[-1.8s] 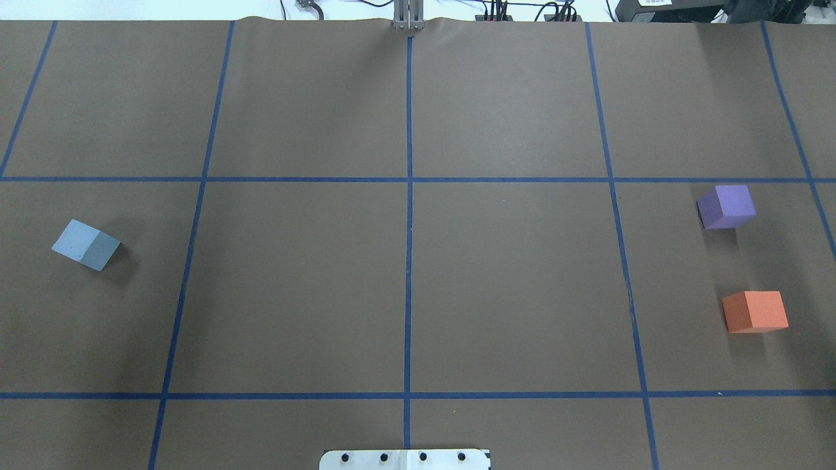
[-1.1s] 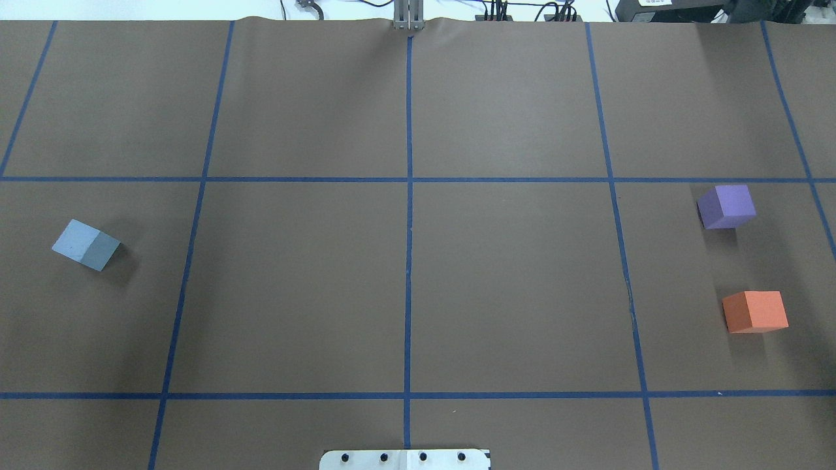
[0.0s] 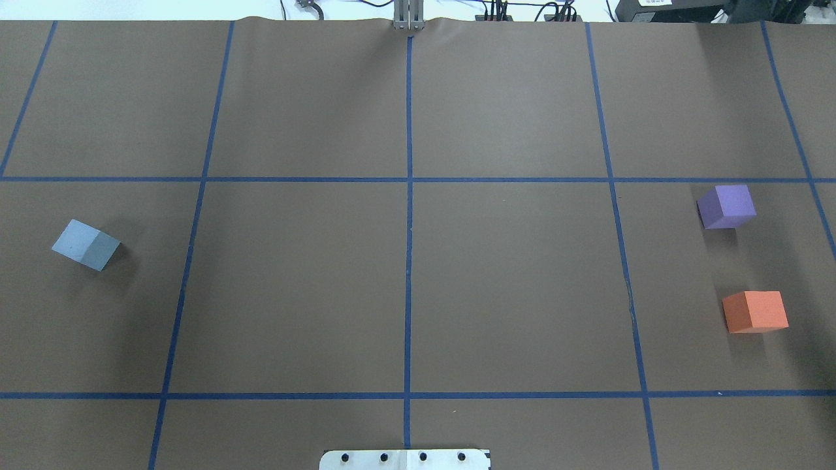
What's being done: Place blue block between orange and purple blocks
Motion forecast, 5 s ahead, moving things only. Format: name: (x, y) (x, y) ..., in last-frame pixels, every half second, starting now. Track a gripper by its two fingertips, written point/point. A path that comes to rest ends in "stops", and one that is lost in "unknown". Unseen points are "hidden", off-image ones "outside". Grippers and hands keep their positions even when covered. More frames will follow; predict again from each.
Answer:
light blue block: (86, 245) (86, 245) (86, 245) (86, 245) (86, 245) (88, 245) (150, 226) (222, 217) (320, 241) (407, 262) (410, 265)
robot's left gripper: outside outside/(2, 166) (53, 195)/(89, 213) (73, 214)/(111, 231) (72, 229)/(109, 247) (77, 241)/(110, 258) (104, 231)/(129, 242) (234, 217)/(264, 223) (377, 251)/(409, 253) (393, 264)/(423, 265) (391, 261)/(434, 263)

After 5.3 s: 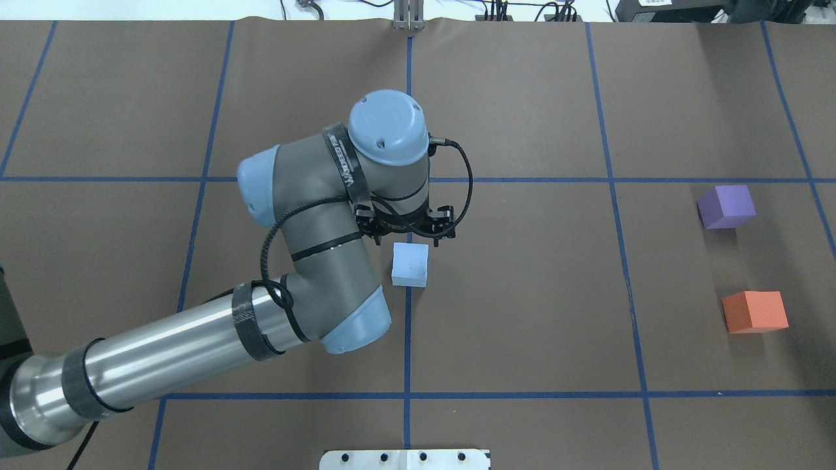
light blue block: (410, 265) (410, 265) (410, 265) (410, 265) (410, 265) (410, 265) (410, 265) hidden hidden (575, 187) (663, 190)
robot's left gripper: (381, 240)/(433, 243) (269, 182)/(327, 196) (123, 130)/(180, 150) (12, 131)/(75, 148) outside outside outside outside outside outside outside
robot's right gripper: outside (806, 126)/outside (634, 121)/(685, 129) (493, 184)/(552, 188) (418, 234)/(474, 235) (390, 265)/(442, 266) (392, 273)/(440, 272) (389, 273)/(433, 273) (417, 246)/(448, 247) (522, 210)/(556, 206) (654, 199)/(687, 192)

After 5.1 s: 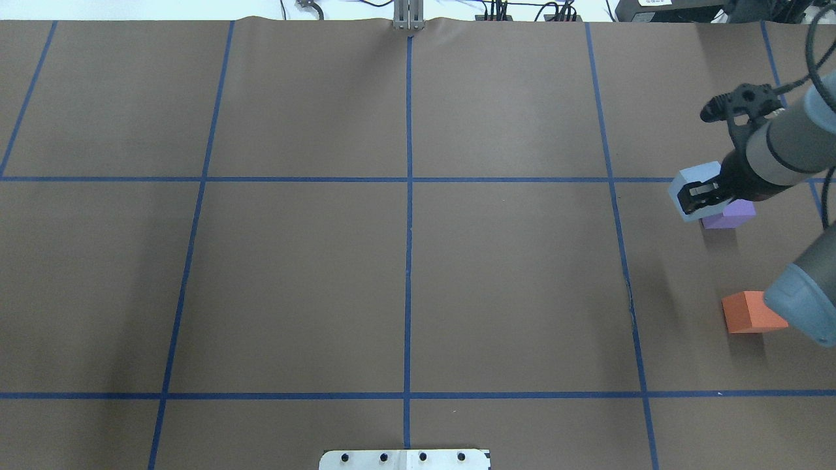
light blue block: (698, 191) (743, 224) (746, 229) (737, 238) (731, 245) stops
robot's right gripper: (683, 208)/(715, 200) (731, 238)/(761, 235) (730, 239)/(758, 242) (721, 249)/(749, 251) (715, 256)/(743, 257) (707, 252)/(752, 253) (759, 221)/(808, 219) outside outside outside outside

